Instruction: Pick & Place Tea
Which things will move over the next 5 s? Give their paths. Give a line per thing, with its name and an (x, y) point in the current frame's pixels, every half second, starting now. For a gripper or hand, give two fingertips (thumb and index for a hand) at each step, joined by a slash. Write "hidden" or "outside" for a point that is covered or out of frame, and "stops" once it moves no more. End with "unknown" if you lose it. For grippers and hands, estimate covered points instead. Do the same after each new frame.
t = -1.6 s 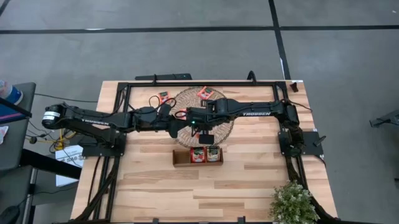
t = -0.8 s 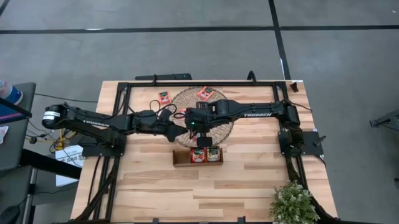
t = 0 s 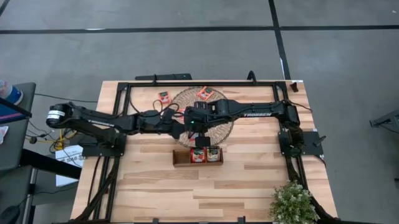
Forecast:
orange tea bag: (193, 136) (194, 136) (194, 136) (189, 142) (184, 147) (180, 153) (183, 153) stops
robot's left gripper: (191, 126)/(192, 127) (196, 128)/(196, 128) (195, 129)/(195, 129) (190, 132)/(190, 132) (178, 146)/(178, 146) (181, 148)/(181, 148) (185, 148)/(185, 148) stops
robot's right gripper: (194, 127)/(194, 127) (195, 127)/(195, 127) (196, 130)/(196, 129) (209, 139)/(208, 133) (218, 133)/(218, 129) (232, 134)/(232, 130) (235, 136)/(235, 132) stops

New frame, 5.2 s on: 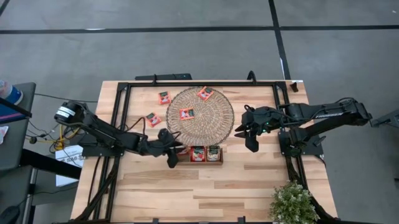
robot's left gripper: (184, 145)/(185, 148) (174, 122)/(176, 126) (169, 122)/(171, 125) (173, 117)/(175, 120) (181, 105)/(183, 106) (190, 98)/(191, 102) (189, 102)/(191, 104) (195, 105)/(198, 106) (195, 110)/(198, 110) (190, 110)/(194, 111) (187, 111)/(189, 113)
robot's right gripper: (235, 135)/(235, 131) (235, 135)/(236, 131) (245, 122)/(246, 118) (249, 123)/(249, 120) (252, 121)/(252, 118) stops

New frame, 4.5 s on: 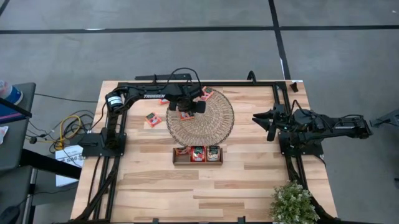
robot's left gripper: (190, 110)/(194, 111) (187, 111)/(189, 113) (186, 106)/(187, 109) (186, 107)/(187, 110) (187, 110)/(188, 114) (184, 110)/(185, 113) (183, 109)/(184, 112) (179, 110)/(179, 114) (189, 111)/(189, 114) (187, 116)/(188, 119) (187, 113)/(189, 115)

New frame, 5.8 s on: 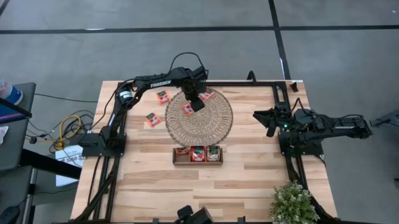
orange tea bag: (188, 108) (188, 108) (188, 108) (188, 109) (188, 109) (187, 108) (185, 106) (181, 106) stops
robot's left gripper: (196, 103)/(198, 106) (194, 107)/(196, 110) (191, 105)/(193, 107) (191, 105)/(193, 107) (190, 106)/(192, 108) (187, 108)/(189, 110) (183, 104)/(186, 106) (177, 102)/(180, 105) (185, 90)/(186, 93) (184, 95)/(185, 98) (177, 100)/(178, 103)

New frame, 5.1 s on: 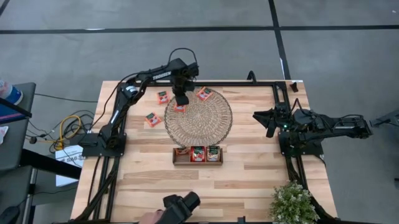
human hand: (162, 215)/(161, 210) (165, 213)/(165, 208) (165, 212)/(165, 207) (166, 213)/(166, 208) (167, 212)/(166, 207) (168, 212)/(167, 207) (169, 213)/(168, 208) (169, 212)/(168, 207) stops
robot's left gripper: (178, 100)/(179, 103) (182, 97)/(182, 100) (183, 97)/(183, 100) (182, 99)/(182, 102) (182, 98)/(182, 102) (182, 100)/(182, 102) (182, 102)/(182, 102) (183, 97)/(183, 97) (184, 97)/(184, 97) stops

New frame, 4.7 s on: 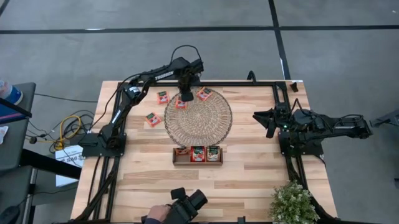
orange tea bag: (181, 103) (181, 103) (181, 103) (181, 103) (180, 102) (181, 101) (184, 99) (187, 97) (190, 98) (194, 103) (196, 118)
robot's left gripper: (184, 93)/(184, 93) (184, 94)/(185, 96) (184, 93)/(185, 98) (182, 94)/(182, 99) (181, 97)/(182, 102) (181, 98)/(181, 100) (183, 92)/(183, 92) (185, 93)/(185, 93) (186, 96)/(186, 96) (191, 100)/(191, 100) (194, 121)/(194, 121)

